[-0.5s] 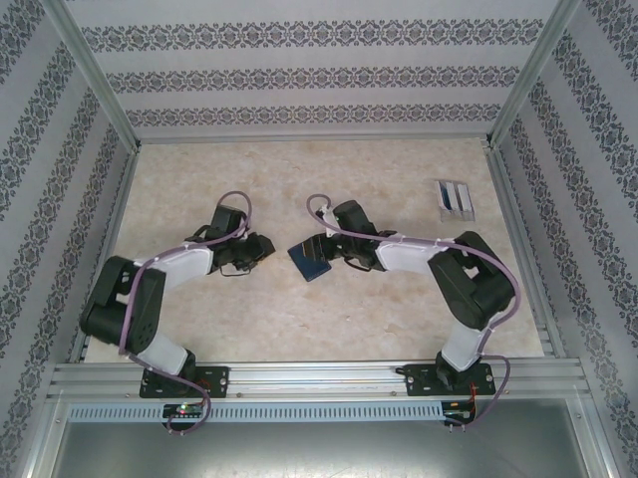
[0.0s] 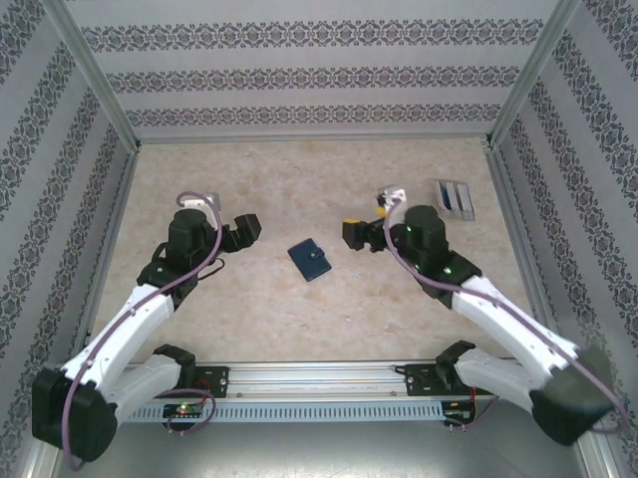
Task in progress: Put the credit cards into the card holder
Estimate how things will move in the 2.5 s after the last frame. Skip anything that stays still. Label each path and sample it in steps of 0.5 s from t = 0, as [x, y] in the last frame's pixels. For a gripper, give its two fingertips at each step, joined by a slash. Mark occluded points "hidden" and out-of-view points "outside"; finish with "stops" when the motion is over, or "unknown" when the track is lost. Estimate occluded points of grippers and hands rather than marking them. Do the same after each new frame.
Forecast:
robot's left gripper: [226, 226]/[256, 220] [194, 239]/[232, 242] [193, 235]/[228, 239] [188, 226]/[222, 226] stops
robot's right gripper: [345, 221]/[374, 210] [415, 238]/[453, 238] [425, 227]/[460, 232] [420, 216]/[454, 220] stops

